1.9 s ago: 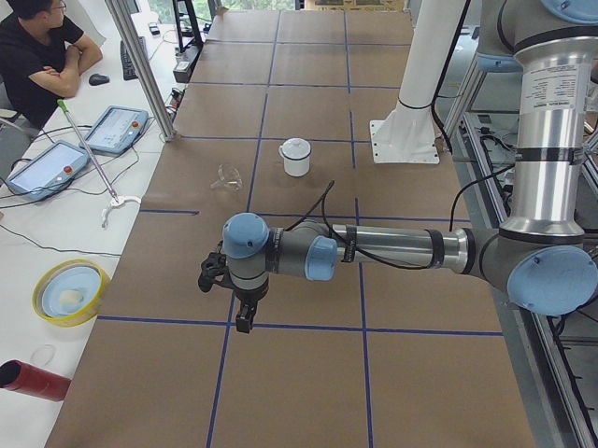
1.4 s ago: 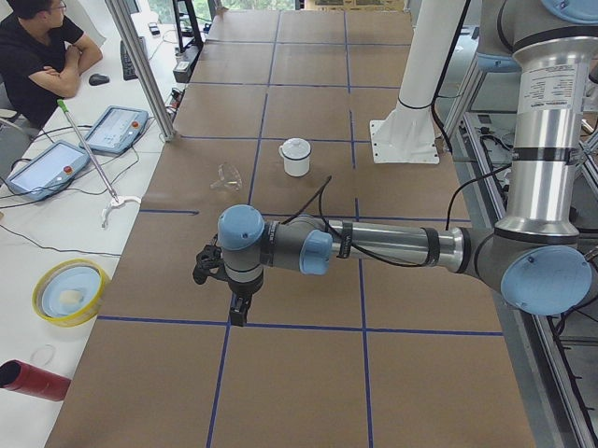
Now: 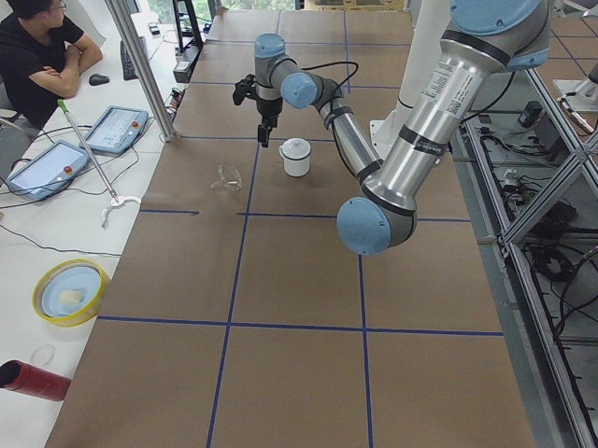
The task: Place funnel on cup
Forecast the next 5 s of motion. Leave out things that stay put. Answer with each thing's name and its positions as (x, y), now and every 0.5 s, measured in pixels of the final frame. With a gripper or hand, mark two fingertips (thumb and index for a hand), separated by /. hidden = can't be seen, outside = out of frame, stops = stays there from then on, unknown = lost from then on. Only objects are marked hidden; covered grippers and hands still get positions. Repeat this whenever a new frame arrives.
human hand on the left: (68, 49)/(76, 45) (68, 49)/(76, 45) (68, 49)/(76, 45) (68, 49)/(76, 45) (66, 45)/(73, 40) (65, 42)/(70, 36) (65, 43)/(71, 37) (65, 43)/(72, 38) (65, 42)/(72, 36) stops
robot's left gripper: (264, 148)/(272, 130) (285, 145)/(291, 128) (289, 148)/(294, 132) (291, 149)/(295, 137) (293, 148)/(295, 138) (295, 148)/(298, 139) (296, 148)/(299, 140) (297, 147)/(299, 141) (299, 141)/(301, 135) (291, 134)/(293, 128) (289, 158)/(292, 152)

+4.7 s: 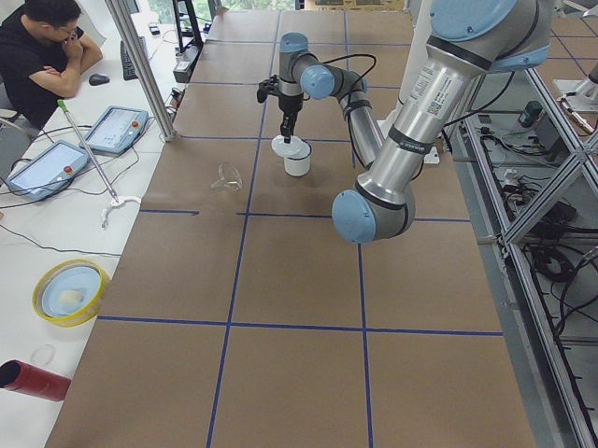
white round lid: (287, 146) (292, 162) (297, 179) (302, 194) stops
human hand on the left: (65, 39)/(73, 32) (65, 41)/(73, 35) (65, 42)/(72, 38) (65, 44)/(72, 40) (65, 44)/(72, 41) (66, 44)/(72, 41) (67, 46)/(73, 43) stops
robot's left gripper: (288, 142)/(290, 136) (292, 172)/(294, 165) (299, 186)/(300, 179) (302, 193)/(304, 186) (302, 198)/(305, 187) (295, 194)/(300, 176) (273, 171)/(275, 152) (260, 170)/(252, 151) (248, 174)/(234, 156) (237, 173)/(222, 155) (230, 173)/(216, 156)

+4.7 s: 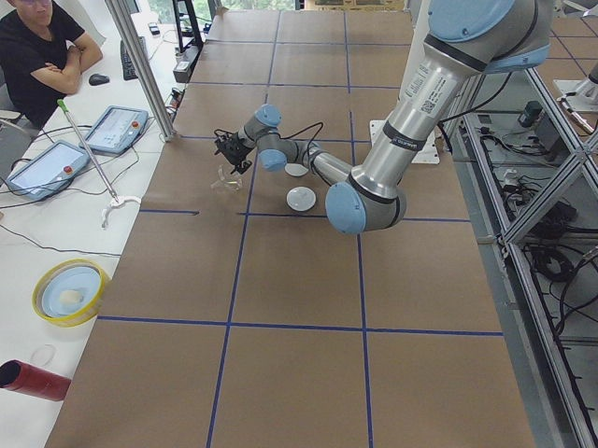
clear funnel: (227, 177) (227, 177) (227, 177) (226, 171) (233, 154) (243, 138) (256, 137) (279, 135) (297, 134) (300, 136) (302, 138)
robot's left gripper: (233, 173)/(218, 155) (226, 170)/(218, 160) (223, 167)/(220, 164) (219, 160)/(219, 160) (217, 141)/(216, 140) (235, 126)/(235, 125) (260, 126)/(259, 125) (287, 124)/(287, 123) (296, 127)/(296, 126) (298, 128)/(298, 127) (301, 129)/(300, 128)

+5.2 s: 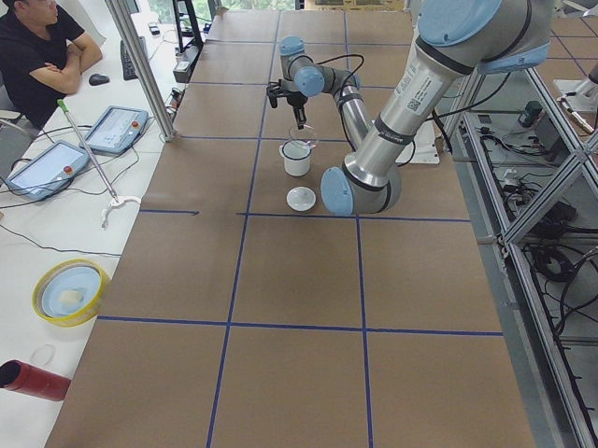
human hand on the left: (68, 48)/(74, 44) (67, 46)/(73, 42) (67, 44)/(72, 41) (66, 44)/(72, 40) (66, 43)/(72, 39) (72, 46)/(78, 43) (86, 55)/(94, 51) (101, 63)/(110, 59) stops
robot's left gripper: (301, 129)/(301, 129) (303, 133)/(301, 125) (304, 131)/(300, 115) (306, 123)/(303, 105) (278, 135)/(282, 116) (252, 163)/(261, 145) (235, 209)/(248, 189) (241, 255)/(256, 232) (247, 289)/(259, 260) (259, 306)/(268, 275) (268, 329)/(277, 297)

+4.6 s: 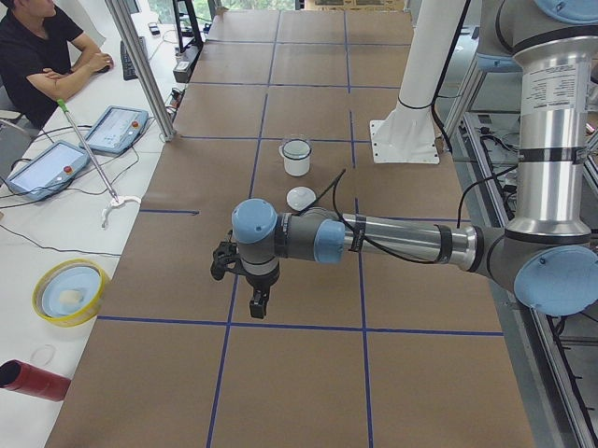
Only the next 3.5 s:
robot's left gripper: (261, 311)/(270, 279) (269, 331)/(278, 298) stops

